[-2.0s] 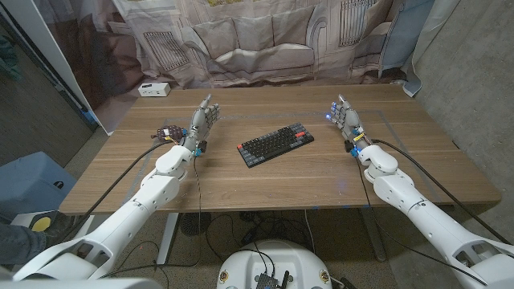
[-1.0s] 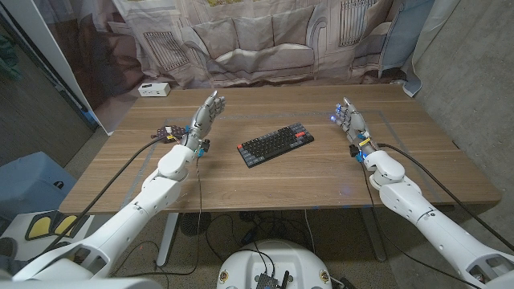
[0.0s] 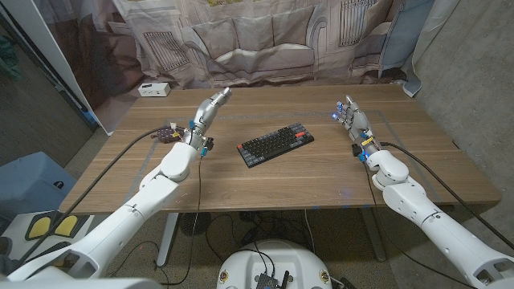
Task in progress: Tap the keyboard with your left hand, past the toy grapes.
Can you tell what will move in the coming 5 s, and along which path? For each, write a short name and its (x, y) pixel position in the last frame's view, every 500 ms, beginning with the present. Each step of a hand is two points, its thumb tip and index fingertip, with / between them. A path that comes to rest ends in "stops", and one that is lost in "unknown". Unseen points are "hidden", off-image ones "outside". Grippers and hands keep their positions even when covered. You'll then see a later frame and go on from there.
left robot hand: (228, 88)/(231, 92) (240, 90)/(234, 90) (252, 93)/(248, 89) (265, 98)/(258, 89) (276, 101)/(267, 90) (286, 103)/(275, 91) (293, 104)/(281, 93) (298, 105)/(285, 96) (303, 106)/(288, 99) (307, 108)/(291, 101) (310, 111)/(293, 102)
right robot hand: (348, 96)/(339, 103) (351, 96)/(342, 104) (355, 97)/(345, 104) (358, 98)/(349, 105) (361, 99)/(352, 105) (364, 100)/(354, 106) (367, 102)/(358, 107) (369, 104)/(359, 109) (371, 106)/(361, 111) stops

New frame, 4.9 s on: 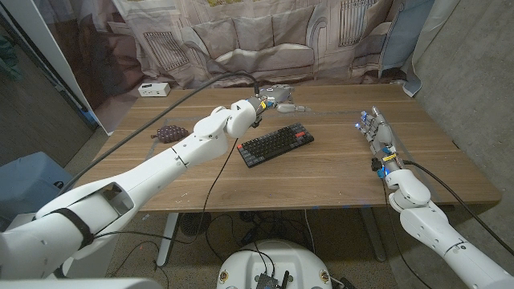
left robot hand: (310, 110)/(293, 101) (312, 113)/(294, 103) (314, 116)/(296, 105) (316, 120)/(299, 108) (316, 123)/(300, 112) (314, 127)/(300, 115) (315, 130)/(301, 118) (314, 132)/(302, 120) (313, 135)/(302, 122) stops

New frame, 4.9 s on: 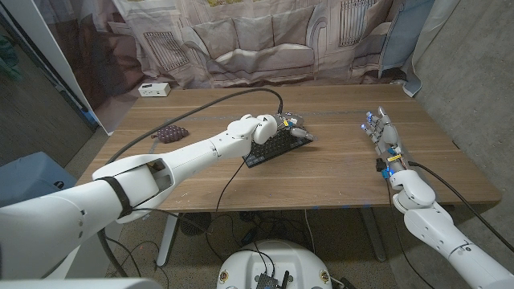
left robot hand: (314, 138)/(303, 125) (314, 139)/(303, 126) (314, 139)/(303, 126) (314, 139)/(303, 126) (314, 137)/(302, 124) (313, 135)/(302, 122) (313, 133)/(305, 117) (313, 131)/(308, 112) (310, 127)/(303, 108) (305, 121)/(295, 105) (299, 115)/(287, 102)

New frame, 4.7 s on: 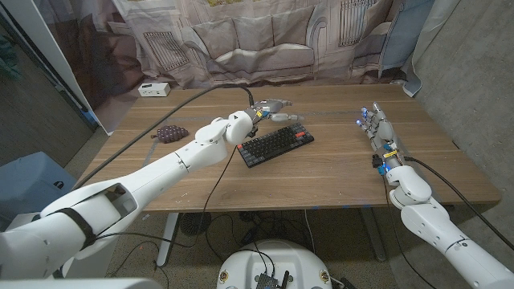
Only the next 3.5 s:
left robot hand: (304, 119)/(292, 104) (296, 113)/(284, 100) (288, 106)/(277, 97) (280, 100)/(270, 94) (269, 96)/(261, 93) (259, 92)/(254, 93) (251, 92)/(255, 96) (241, 89)/(249, 95)
right robot hand: (374, 104)/(364, 109) (372, 103)/(362, 108) (370, 102)/(359, 107) (367, 101)/(357, 107) (365, 101)/(355, 106) (363, 100)/(353, 105) (361, 100)/(350, 105) (358, 100)/(349, 105)

